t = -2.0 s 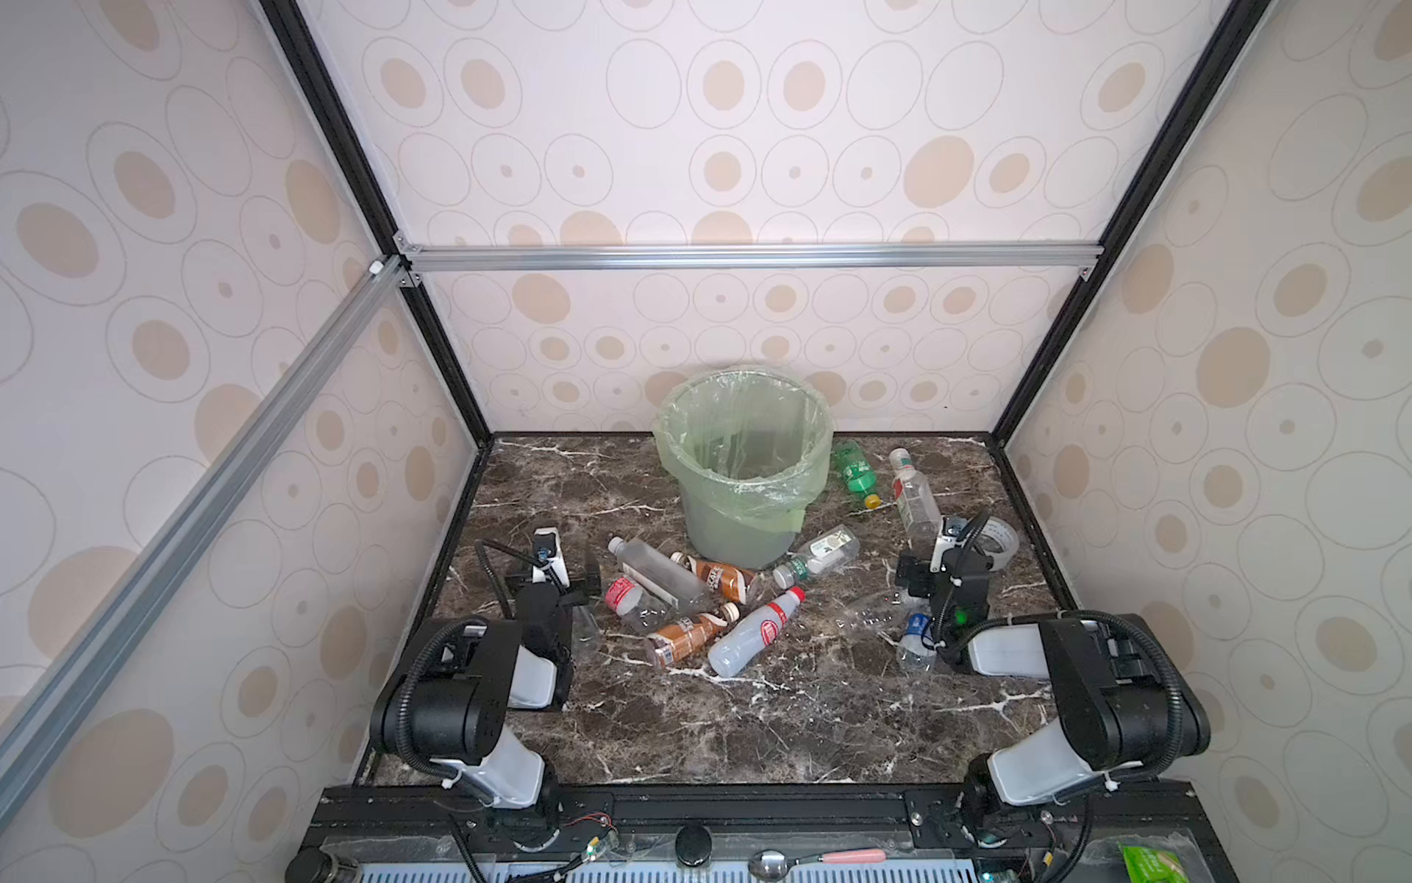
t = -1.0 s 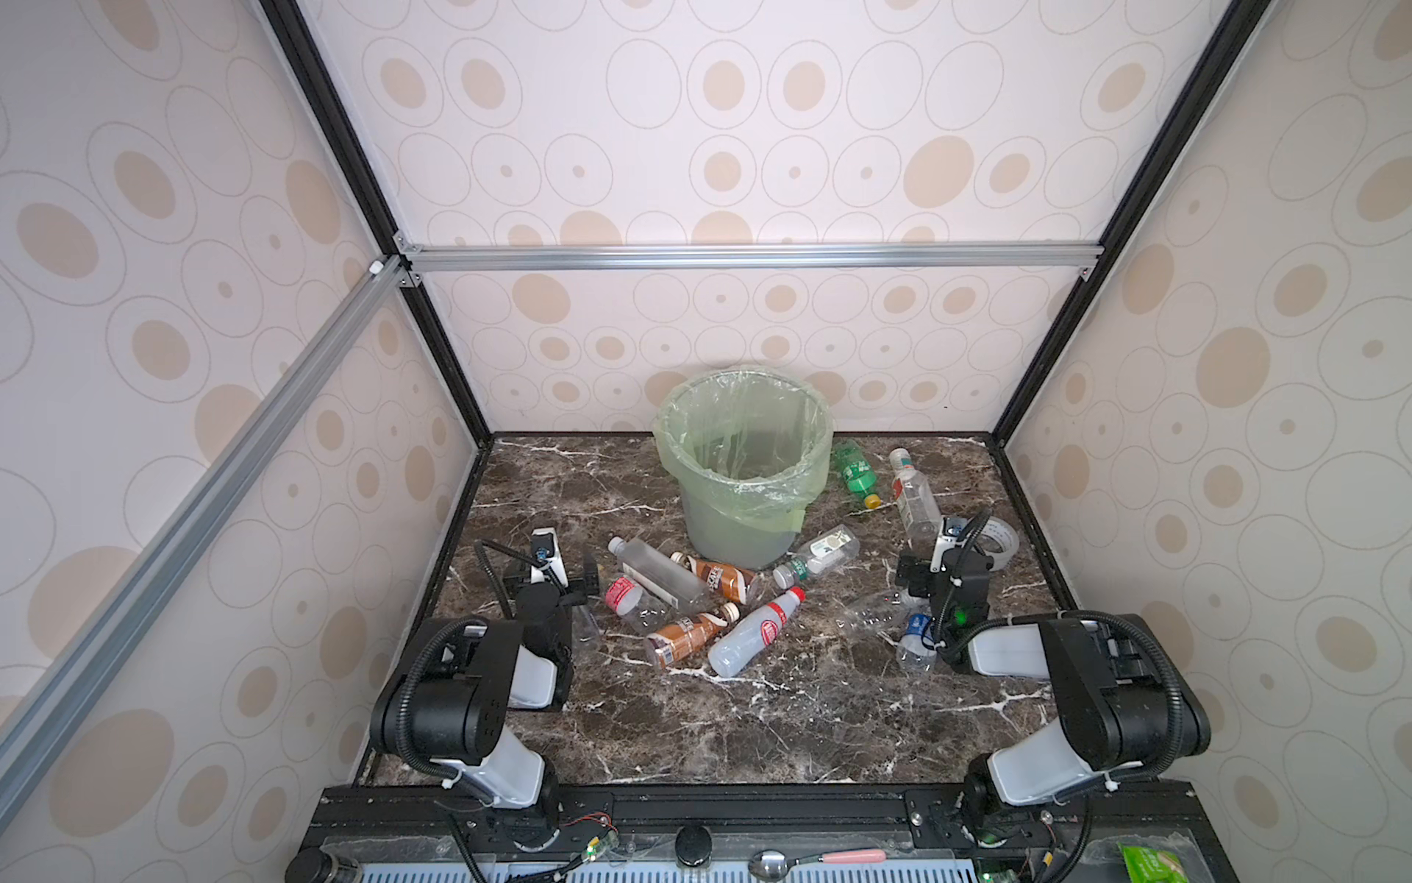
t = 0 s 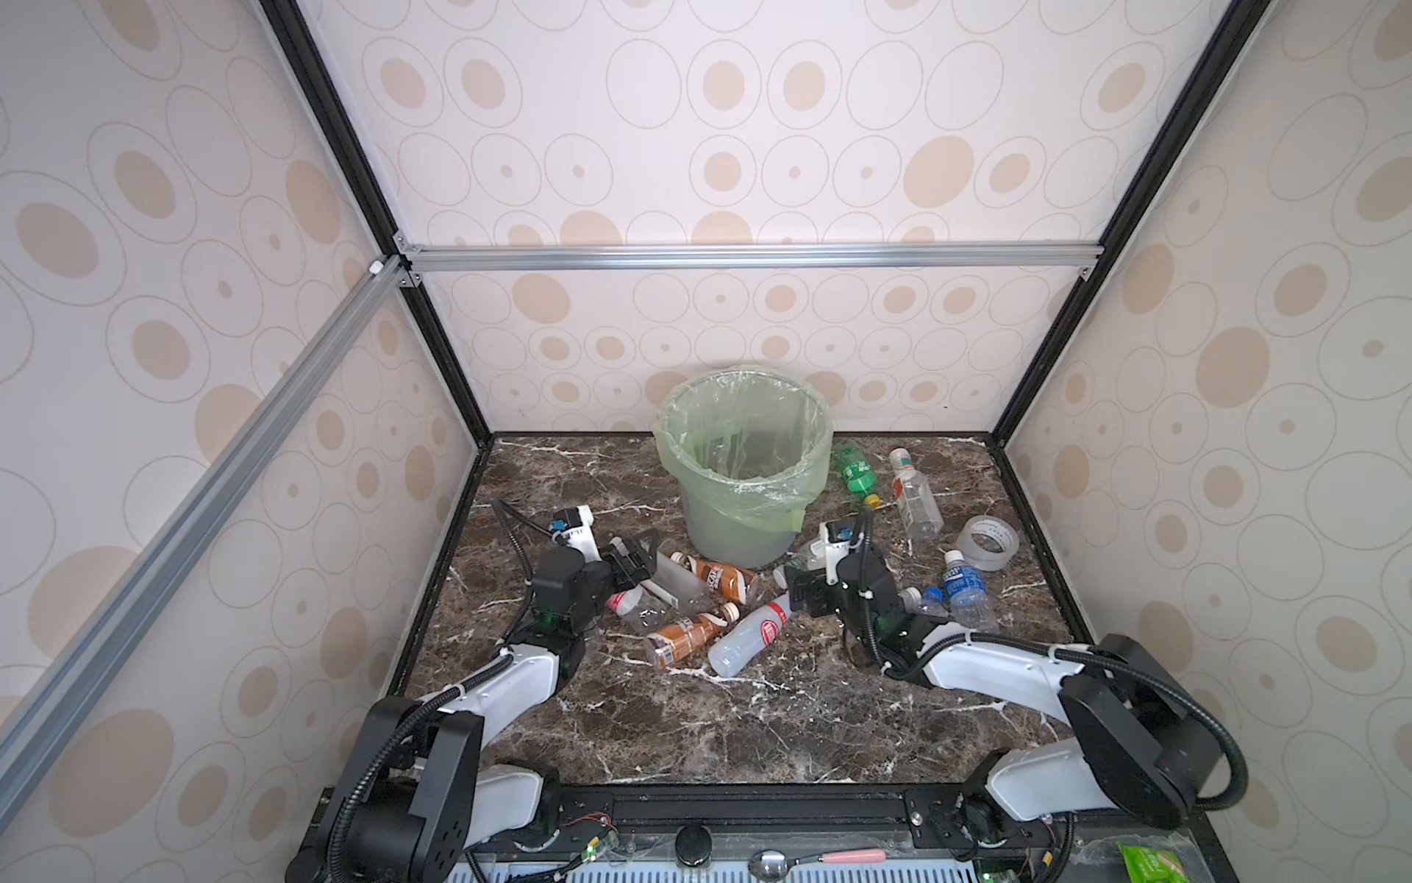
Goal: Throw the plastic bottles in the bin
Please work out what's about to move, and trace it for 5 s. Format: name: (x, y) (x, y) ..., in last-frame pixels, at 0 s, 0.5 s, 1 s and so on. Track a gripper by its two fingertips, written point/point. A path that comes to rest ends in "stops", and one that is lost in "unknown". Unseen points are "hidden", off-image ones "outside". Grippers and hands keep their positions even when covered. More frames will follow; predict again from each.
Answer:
green soda bottle: (856, 475) (856, 475) (856, 475) (856, 475) (856, 475) (856, 475) (855, 475) (854, 475) (849, 479) (852, 486) (870, 419)
robot's left gripper: (615, 547)/(654, 532) (621, 562)/(658, 542) (620, 574)/(657, 552) (609, 581)/(647, 553) (654, 551)/(692, 533) (694, 541)/(730, 532) (698, 539)/(734, 536) (694, 541)/(731, 540) (687, 545)/(725, 542) (675, 553)/(715, 545) (659, 540)/(703, 530)
robot's right gripper: (784, 566)/(835, 556) (737, 539)/(788, 529) (726, 516)/(777, 508) (736, 524)/(787, 514) (835, 517)/(889, 518) (853, 468)/(902, 474) (836, 456)/(880, 456) (836, 462)/(874, 460) (841, 471)/(870, 469) (840, 480)/(862, 480) (861, 429)/(883, 432)

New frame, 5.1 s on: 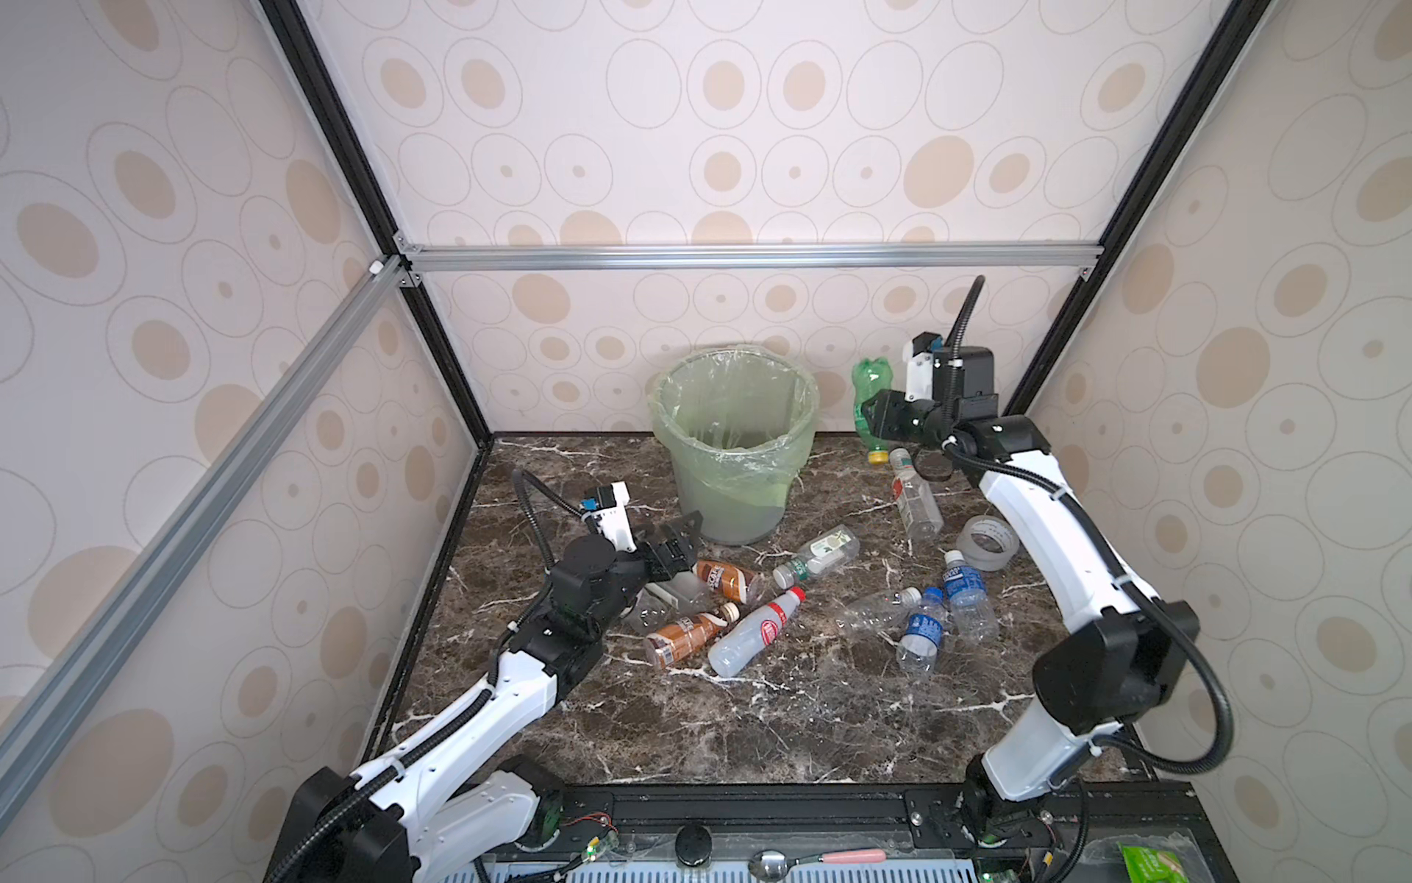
green soda bottle: (874, 406) (813, 425) (751, 444) hidden hidden hidden hidden hidden hidden hidden hidden
water bottle with blue cap and label: hidden hidden hidden hidden hidden hidden hidden hidden hidden (598, 512) (680, 433)
robot's left gripper: (655, 525)/(700, 516) (637, 505)/(685, 496) (625, 521)/(674, 509) (609, 536)/(660, 521) (590, 551)/(646, 532) (540, 601)/(592, 568) (532, 634)/(578, 598) (547, 634)/(577, 607) (551, 615)/(576, 594) (573, 524)/(599, 510) (667, 443)/(696, 446)
robot's right gripper: (865, 402)/(889, 405) (917, 309)/(943, 310) (753, 373)/(796, 373) (758, 340)/(815, 335) (804, 419)/(864, 409) (803, 535)/(857, 520) (794, 532)/(846, 515) (796, 534)/(849, 517) (795, 535)/(847, 517) (775, 478)/(828, 460) (756, 445)/(806, 427)

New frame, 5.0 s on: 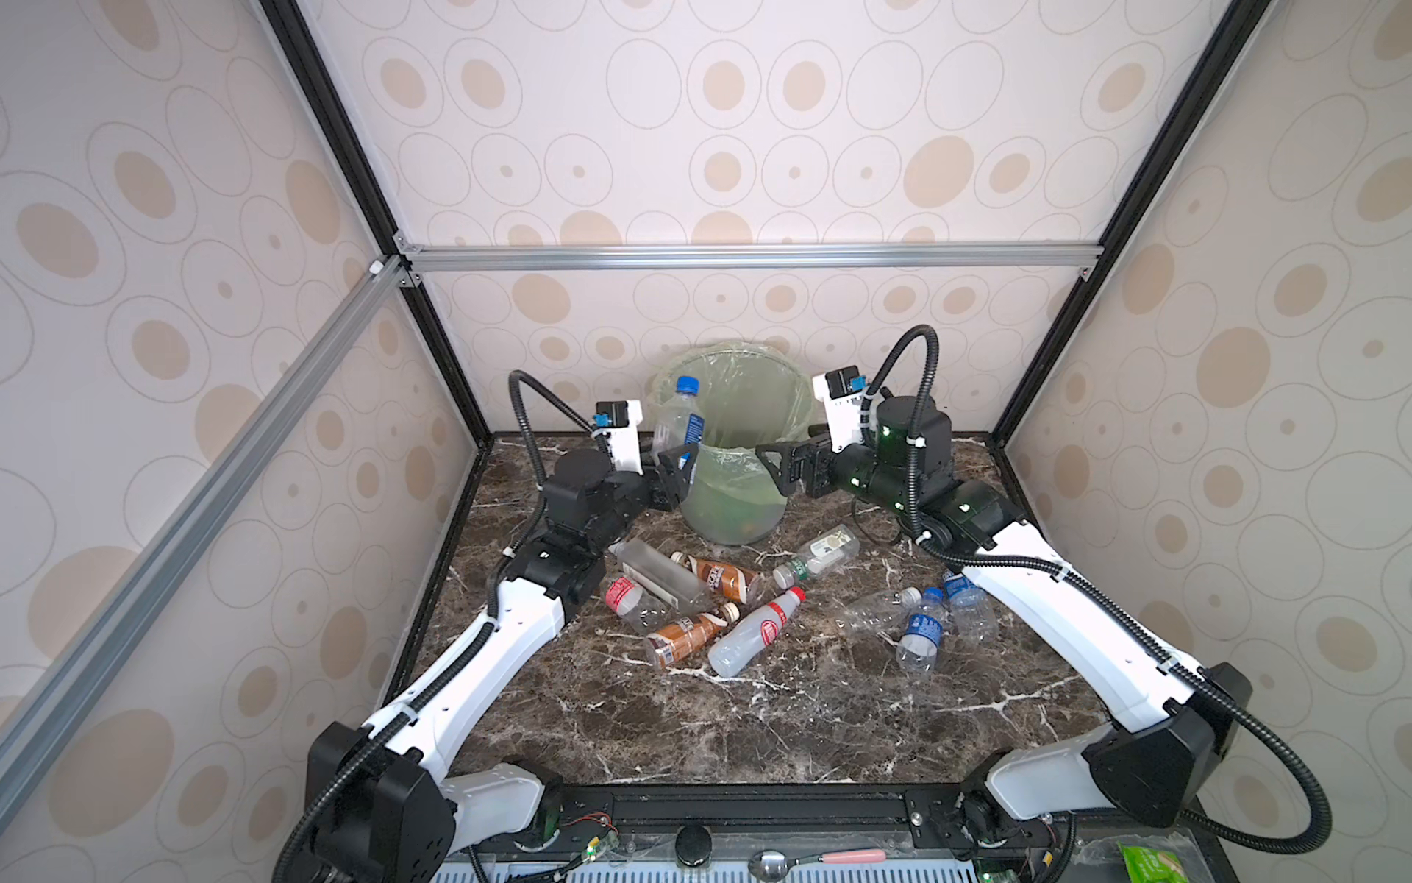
water bottle with blue cap and label: (680, 430) (699, 456) (727, 471) (748, 485) (738, 503) (734, 587) (738, 602) stops
white bottle with red cap: (755, 634) (755, 634) (755, 634) (755, 634) (755, 634) (767, 645) (799, 684) (810, 695) (797, 684) (782, 666) (785, 672)
brown coffee bottle with cream cap: (688, 636) (688, 636) (688, 636) (688, 636) (687, 638) (685, 654) (699, 680) stops
brown coffee bottle: (717, 578) (717, 578) (717, 578) (717, 578) (720, 574) (733, 555) stops
robot's left gripper: (661, 443)/(692, 445) (703, 473)/(731, 483) (722, 483)/(750, 495) (736, 493)/(764, 507) (719, 484)/(752, 498) (713, 481)/(747, 494) (707, 479)/(749, 495) (688, 471)/(743, 480) (672, 508)/(724, 509) (665, 541)/(714, 540) (659, 543)/(708, 542)
robot's right gripper: (756, 446)/(806, 427) (757, 438)/(798, 432) (741, 441)/(774, 441) (735, 443)/(763, 443) (721, 450)/(743, 449) (713, 459)/(738, 456) (717, 459)/(749, 455) (793, 563)/(843, 557) (807, 635)/(857, 642) (780, 646)/(827, 659) (767, 646)/(812, 662)

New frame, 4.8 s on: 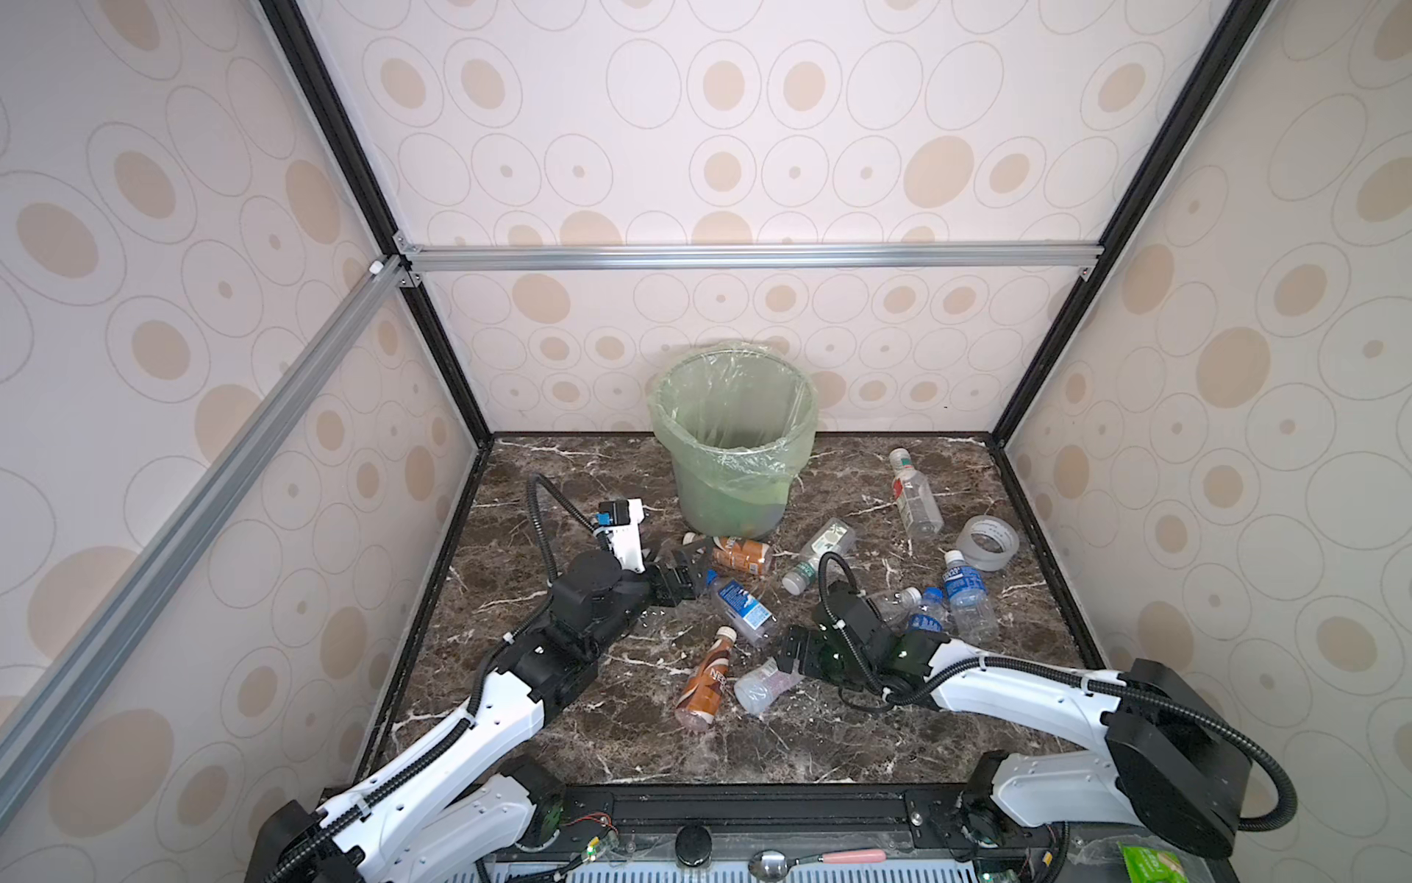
white bottle with red cap: (783, 671) (787, 675) (799, 679) (810, 662) (814, 541) (822, 369) (905, 245) hidden hidden hidden hidden
robot's left gripper: (660, 543)/(709, 542) (658, 543)/(708, 542) (658, 543)/(708, 542) (659, 545)/(709, 543) (663, 536)/(712, 535) (662, 487)/(715, 495) (649, 485)/(700, 491) (646, 485)/(696, 490) (646, 488)/(696, 492) (619, 514)/(672, 513) (609, 510)/(667, 514)
robot's right gripper: (768, 647)/(814, 662) (769, 646)/(811, 662) (781, 649)/(805, 659) (790, 636)/(811, 644) (787, 526)/(812, 529) (787, 341)/(819, 336) (869, 213)/(905, 219) (749, 355)/(805, 349) (768, 292)/(831, 291) (808, 437)/(869, 426) (831, 528)/(889, 516)

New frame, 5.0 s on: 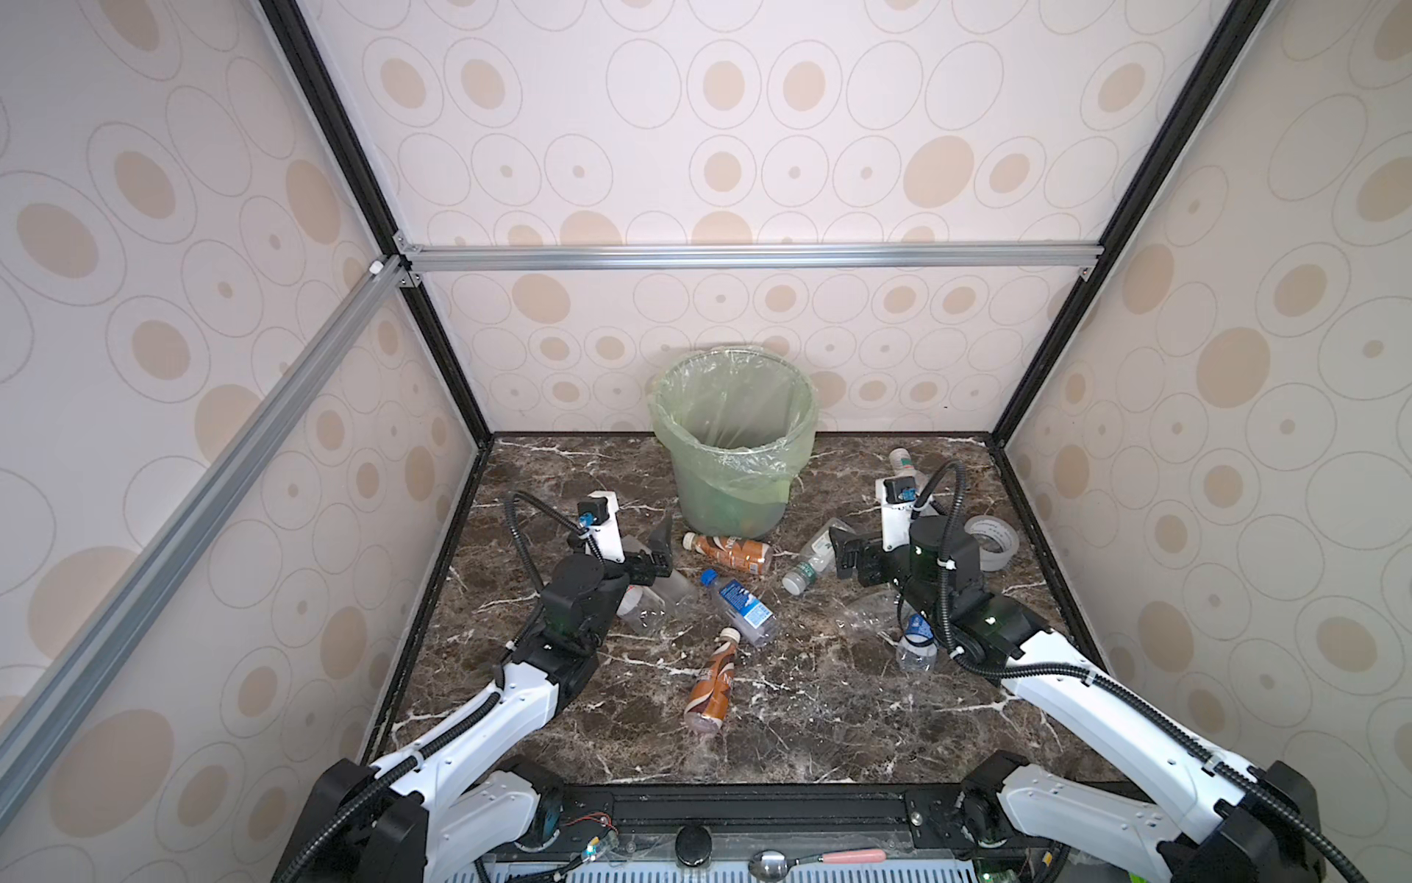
clear bottle with red label and yellow cap: (631, 603) (631, 603) (631, 603) (630, 603) (625, 603) (622, 598) (624, 573) (626, 548) (678, 540) (708, 540) (714, 541)
robot's left gripper: (610, 513)/(667, 517) (600, 528)/(658, 528) (578, 570)/(629, 545) (586, 597)/(629, 567) (601, 594)/(638, 569) (602, 604)/(636, 580) (604, 597)/(629, 579) (612, 550)/(636, 545) (665, 521)/(686, 526) (704, 525)/(726, 537) (710, 526)/(734, 541)
robot's right gripper: (831, 527)/(888, 515) (813, 533)/(870, 517) (807, 534)/(863, 516) (809, 533)/(866, 516) (807, 534)/(864, 517) (811, 531)/(869, 516) (815, 529)/(873, 515) (789, 518)/(843, 497) (758, 487)/(805, 460) (744, 480)/(779, 456) (709, 502)/(735, 482)

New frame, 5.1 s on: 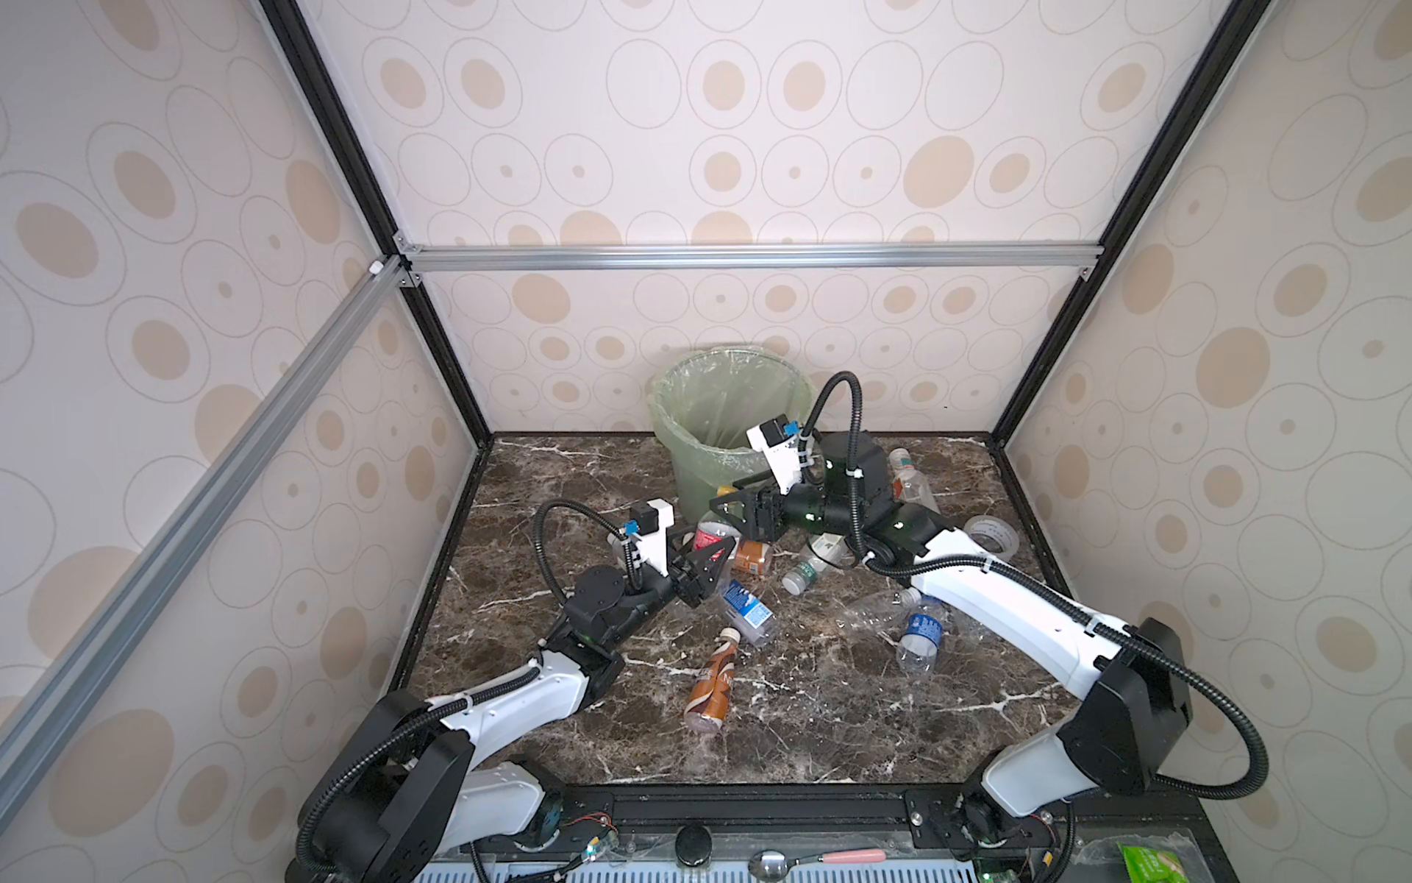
clear bottle with red label and yellow cap: (715, 541) (718, 539) (775, 510) (899, 420) (960, 362) hidden hidden hidden hidden hidden hidden
robot's left gripper: (709, 526)/(733, 540) (704, 522)/(735, 541) (692, 512)/(735, 538) (684, 508)/(729, 534) (677, 506)/(724, 531) (674, 506)/(722, 530) (619, 519)/(670, 512) (617, 550)/(664, 533) (622, 556)/(669, 538) (629, 565)/(671, 550) (644, 564)/(674, 553)
robot's right gripper: (708, 502)/(730, 485) (713, 500)/(723, 491) (781, 474)/(795, 465) (983, 413)/(1005, 410) (886, 312)/(907, 313) (801, 346)/(852, 345) (818, 443)/(873, 433) (773, 544)/(824, 520) stops

